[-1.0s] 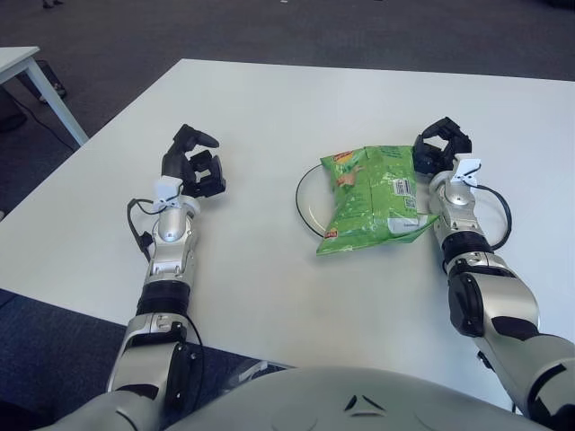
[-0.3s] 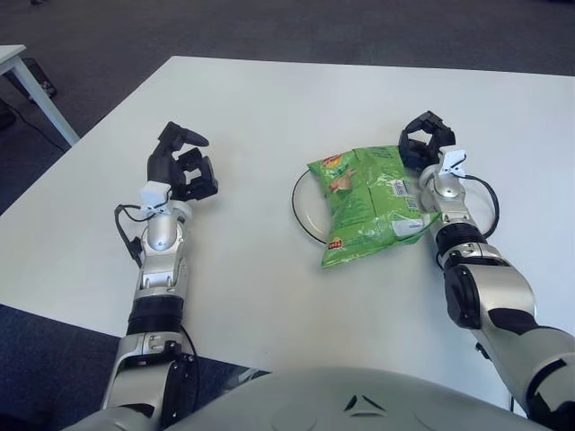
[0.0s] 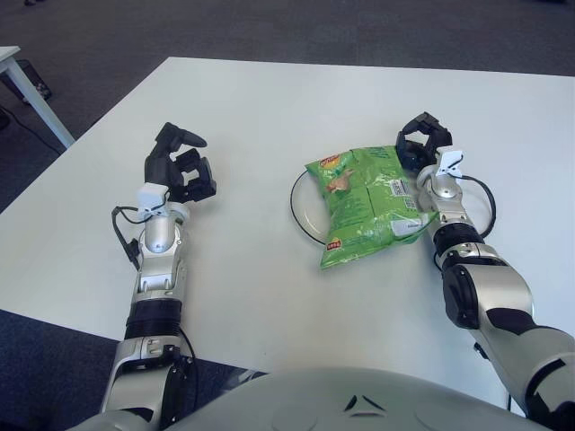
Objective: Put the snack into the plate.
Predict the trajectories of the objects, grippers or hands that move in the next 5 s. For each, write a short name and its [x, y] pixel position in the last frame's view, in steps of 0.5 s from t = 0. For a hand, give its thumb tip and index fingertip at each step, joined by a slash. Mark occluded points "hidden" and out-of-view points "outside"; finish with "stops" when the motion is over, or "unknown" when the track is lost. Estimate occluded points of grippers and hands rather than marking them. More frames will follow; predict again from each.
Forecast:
green chip bag: [367, 202] [366, 202] [365, 202] [364, 203] [364, 203] [365, 204] [368, 204] [376, 205] [384, 207] stops
left robot hand: [204, 158]/[206, 145] [204, 159]/[206, 145] [208, 160]/[209, 146] [210, 162]/[212, 150] [212, 164]/[215, 153] [218, 166]/[222, 157] [226, 168]/[230, 159] [233, 165]/[237, 158] [236, 160]/[242, 153] [240, 156]/[245, 148] [244, 152]/[248, 143]
right robot hand: [401, 132]/[403, 131] [399, 132]/[402, 131] [399, 132]/[402, 131] [402, 133]/[405, 132] [406, 133]/[410, 133] [418, 134]/[422, 134] [429, 136]/[433, 136] [440, 139]/[445, 139] [451, 142]/[456, 141] [454, 149]/[458, 148] [457, 155]/[461, 156]

